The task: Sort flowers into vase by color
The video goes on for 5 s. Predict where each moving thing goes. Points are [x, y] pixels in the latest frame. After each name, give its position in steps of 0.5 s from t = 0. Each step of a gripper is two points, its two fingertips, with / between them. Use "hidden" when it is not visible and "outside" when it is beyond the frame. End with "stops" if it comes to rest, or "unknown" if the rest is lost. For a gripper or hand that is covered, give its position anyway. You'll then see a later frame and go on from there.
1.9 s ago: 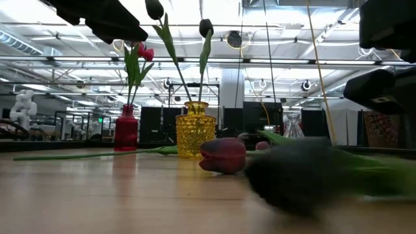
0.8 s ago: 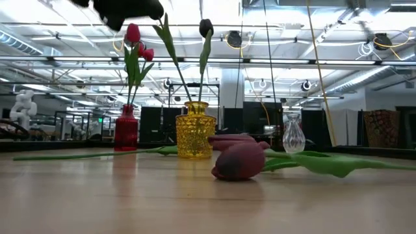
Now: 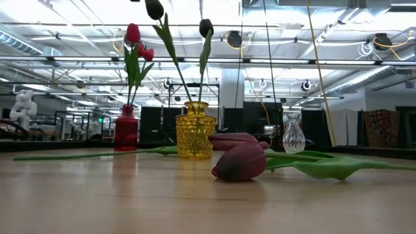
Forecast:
black tulip: hidden [182, 6] [183, 11] [184, 16] [181, 23] [179, 25] [179, 26] [192, 31] [205, 36] stops
robot's left gripper: outside outside outside outside [195, 1]/outside [195, 4]/[194, 3] [194, 8]/[194, 6] [150, 60]/[142, 51] [137, 77]/[130, 71] [141, 75]/[136, 70] [145, 71]/[144, 67]
robot's right gripper: outside outside outside outside outside outside outside outside outside outside [208, 2]/[208, 2]

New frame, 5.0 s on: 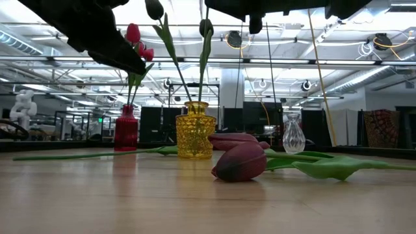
black tulip: [204, 36] [203, 37] [201, 37] [202, 38] [200, 41] [204, 44] [210, 49] stops
robot's left gripper: [145, 71]/[144, 67] [144, 89]/[142, 88] [144, 92]/[142, 91] [144, 91]/[142, 91] [144, 91]/[142, 91] [144, 91]/[142, 91] [144, 91]/[142, 91] [141, 107]/[138, 110] [129, 147]/[130, 155] [128, 162]/[129, 165] [122, 161]/[122, 162]
robot's right gripper: [208, 2]/[208, 2] [204, 13]/[204, 13] [204, 8]/[204, 8] [204, 10]/[204, 10] [199, 21]/[199, 21] [199, 43]/[200, 44] [202, 58]/[205, 67] [219, 59]/[222, 73] [257, 62]/[256, 73] [267, 54]/[264, 67] [268, 52]/[264, 65]

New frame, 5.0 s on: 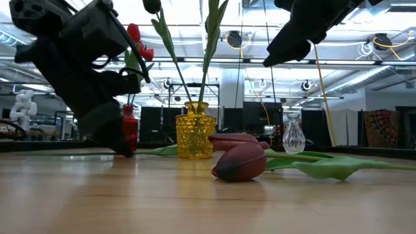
mauve tulip with closed bloom: [125, 152] [98, 114] [77, 83] hidden hidden hidden hidden hidden hidden [304, 33] [292, 34]
robot's left gripper: [122, 161]/[122, 162] [41, 141]/[40, 142] outside outside outside outside outside outside outside outside outside
robot's right gripper: [268, 52]/[264, 65] [268, 50]/[265, 64] [268, 40]/[265, 55] outside/[259, 5] outside outside outside outside outside outside [282, 5]/[282, 5]

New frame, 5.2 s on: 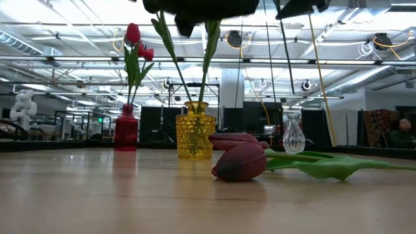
mauve tulip with closed bloom: [283, 33] [280, 45] [281, 54] [281, 63] [274, 88] [278, 86] stops
robot's left gripper: [256, 7]/outside [242, 34]/[244, 27] [241, 35]/[243, 28] [241, 35]/[243, 28] [241, 35]/[243, 28] [241, 36]/[243, 29] [241, 35]/[243, 28] [241, 34]/[243, 26] stops
robot's right gripper: [276, 18]/[277, 18] [277, 45]/[277, 46] [275, 59]/[275, 59] [277, 64]/[278, 64] [274, 76]/[279, 77] [281, 58]/[293, 61] [290, 8]/[290, 25] outside/[338, 20] outside [401, 171]/[374, 164] [392, 174]/[390, 173]

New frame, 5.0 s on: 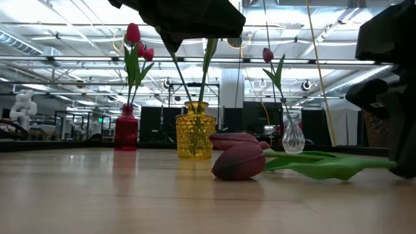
mauve tulip with loose petal: [296, 161] hidden hidden hidden hidden hidden hidden [259, 9] [257, 8] [283, 13] [299, 27]
robot's left gripper: [241, 31]/[243, 23] outside outside outside outside outside outside outside outside [250, 19]/[255, 13] [255, 68]/[260, 63]
robot's right gripper: [392, 174]/[390, 173] outside outside outside outside outside outside outside outside outside [299, 6]/[299, 6]

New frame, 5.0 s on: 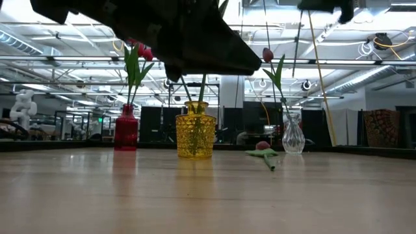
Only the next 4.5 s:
mauve tulip with loose petal: [299, 27] [300, 43] [298, 58] [295, 70] [296, 82] [296, 86] stops
robot's left gripper: [255, 68]/[260, 63] [259, 70]/[264, 65] [259, 70]/[264, 66] [259, 70]/[264, 65] [257, 75]/[262, 70] [257, 75]/[262, 70] [256, 75]/[261, 71] [260, 71]/[265, 66] [280, 117]/[287, 115] [273, 128]/[281, 128]
robot's right gripper: [299, 6]/[299, 6] [298, 43]/[298, 43] [295, 57]/[295, 57] [292, 67]/[293, 67] [294, 79]/[300, 81] [296, 88]/[310, 92] [307, 69]/[320, 78] [307, 48]/[313, 66] [310, 52]/[314, 71] [284, 100]/[294, 111]

